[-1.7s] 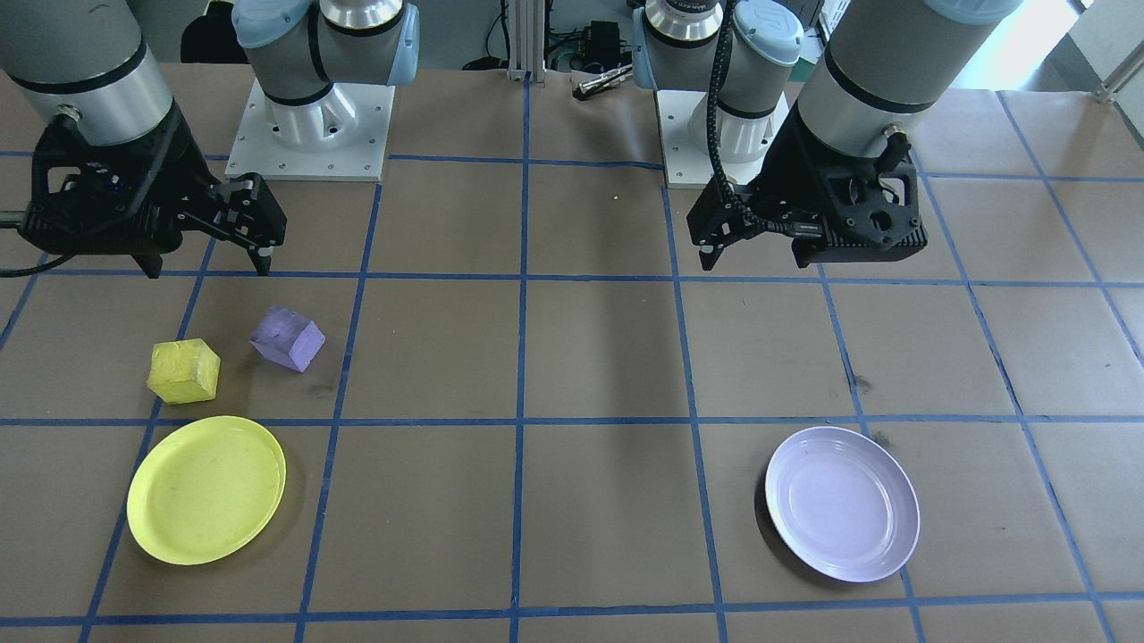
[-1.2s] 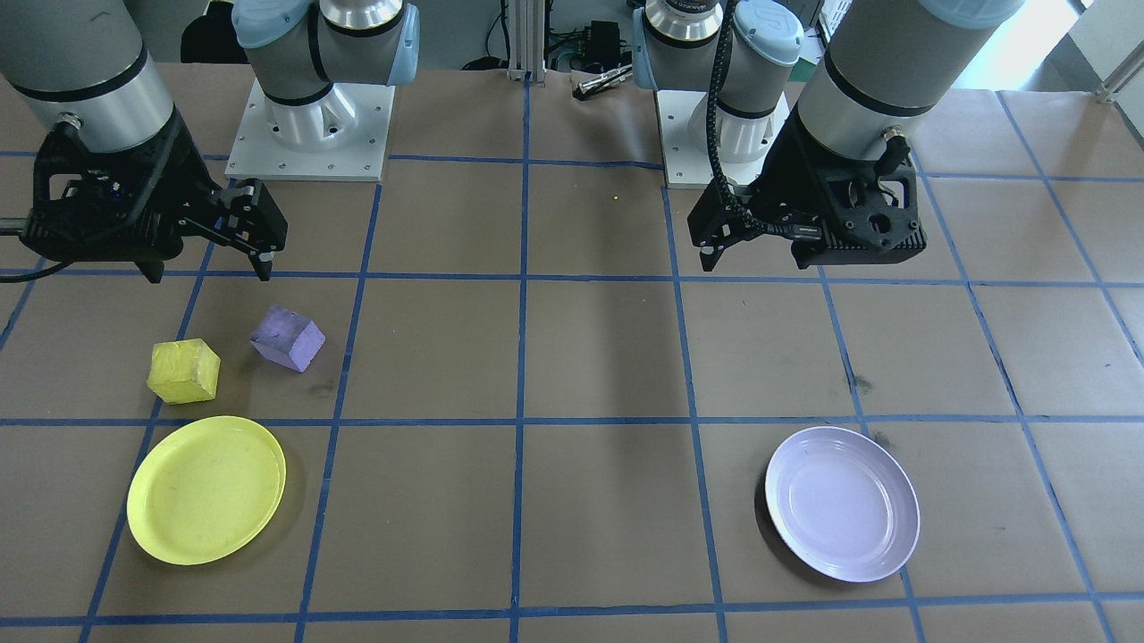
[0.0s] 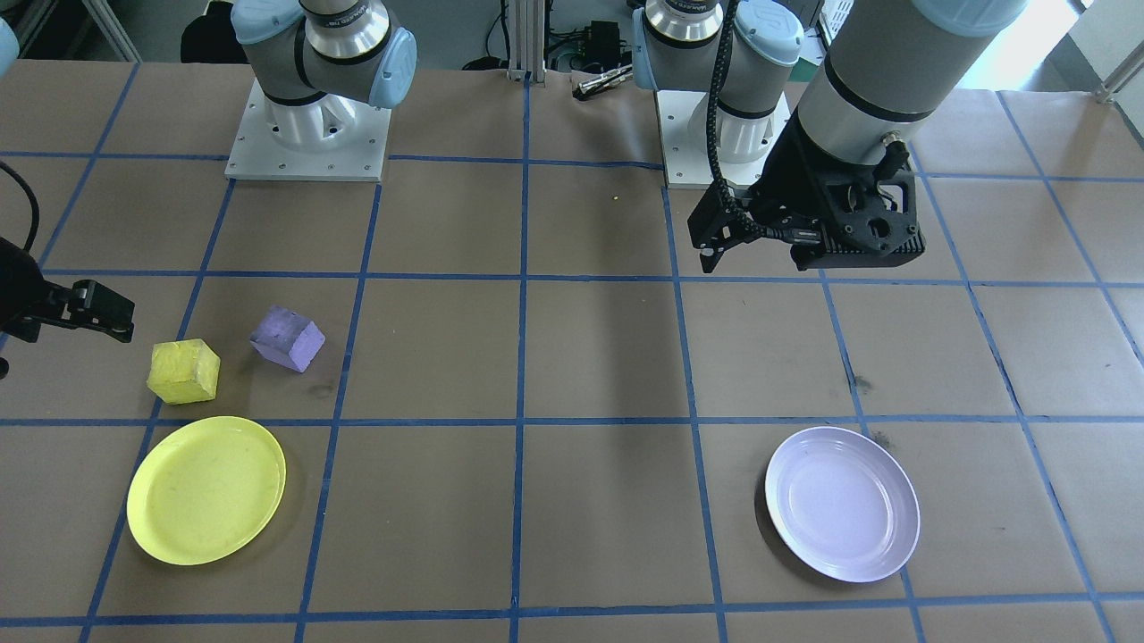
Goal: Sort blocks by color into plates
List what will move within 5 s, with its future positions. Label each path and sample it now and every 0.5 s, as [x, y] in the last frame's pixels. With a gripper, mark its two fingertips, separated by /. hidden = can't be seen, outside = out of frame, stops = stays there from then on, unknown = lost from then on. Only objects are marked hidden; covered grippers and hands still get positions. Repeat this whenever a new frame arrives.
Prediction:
yellow block: [184, 370] [184, 370] [184, 370] [184, 370] [184, 370] [185, 370] [187, 370] [182, 391] [174, 425] [183, 455] [200, 482]
left gripper: [131, 334]/[2, 372] [162, 349]/[61, 405] [189, 359]/[112, 429] [206, 360]/[138, 430] [220, 362]/[158, 429] [217, 363]/[162, 423] [211, 364]/[164, 417] [204, 384]/[155, 436] [197, 414]/[140, 468] [201, 428]/[130, 491] [210, 436]/[122, 509]

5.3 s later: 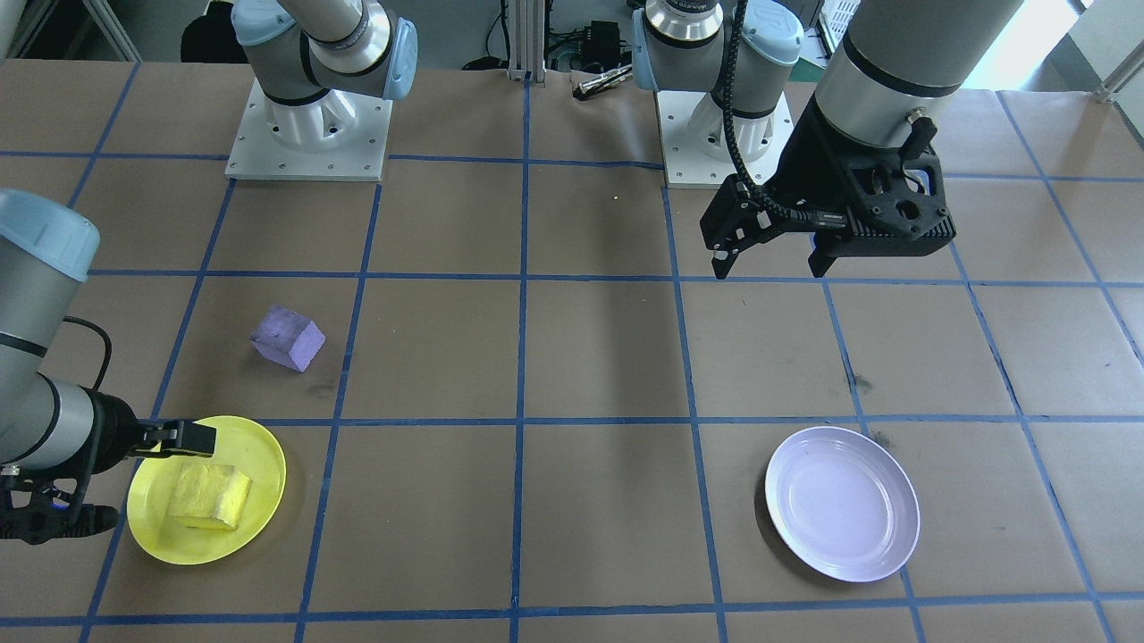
purple block: [288, 338] [288, 338] [288, 338] [288, 338] [290, 338] [295, 339] [300, 339] [396, 343] [501, 352] [585, 366] [596, 372]
left gripper: [214, 439]/[118, 518] [256, 397]/[157, 467] [285, 369]/[190, 434] [303, 354]/[219, 418] [316, 344]/[241, 404] [319, 343]/[249, 396] [323, 341]/[258, 387] [424, 336]/[360, 381] [533, 338]/[474, 382] [615, 347]/[563, 386] [615, 342]/[553, 381]
right gripper: [720, 277]/[817, 275] [730, 255]/[829, 256] [741, 247]/[841, 250] [753, 252]/[853, 255] [762, 256]/[862, 259] [763, 256]/[863, 259] [765, 257]/[863, 259] [763, 255]/[861, 258] [761, 255]/[859, 258] stops

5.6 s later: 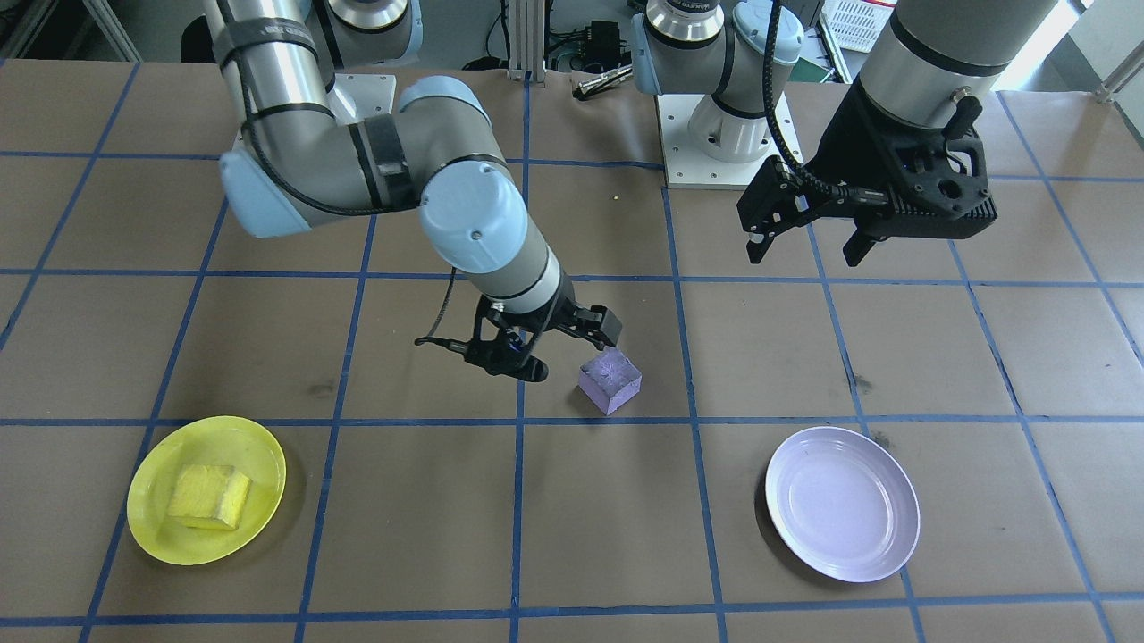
left gripper: [615, 336]/[542, 373] [462, 314]/[374, 332] [339, 297]/[239, 301] [291, 295]/[186, 298] [289, 292]/[182, 295] stops
right gripper: [754, 263]/[849, 264] [743, 339]/[856, 342] [713, 404]/[834, 415] [640, 438]/[741, 473] [618, 415]/[707, 447] [596, 391]/[672, 422] [583, 378]/[650, 406] [584, 380]/[649, 408] [584, 383]/[648, 410] [589, 381]/[649, 411] [600, 373]/[653, 411]

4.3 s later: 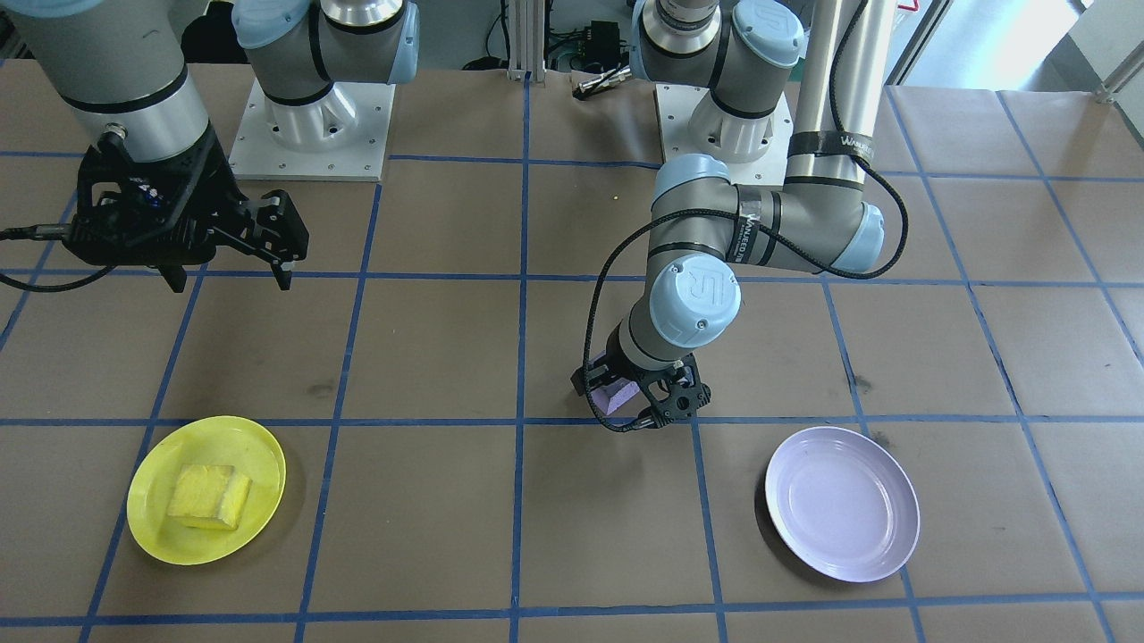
purple block: [613, 384] [623, 385] [651, 395] [728, 425] [804, 456] [846, 475] [859, 485] [860, 494] [861, 505] stops
right gripper: [584, 384]/[647, 411] [595, 377]/[651, 411] [625, 379]/[677, 421] [704, 405]/[755, 456] [783, 431]/[834, 491] [833, 454]/[883, 519] [851, 472]/[904, 539] [847, 469]/[912, 537] [838, 446]/[922, 505] [820, 404]/[916, 449] [762, 289]/[850, 300]

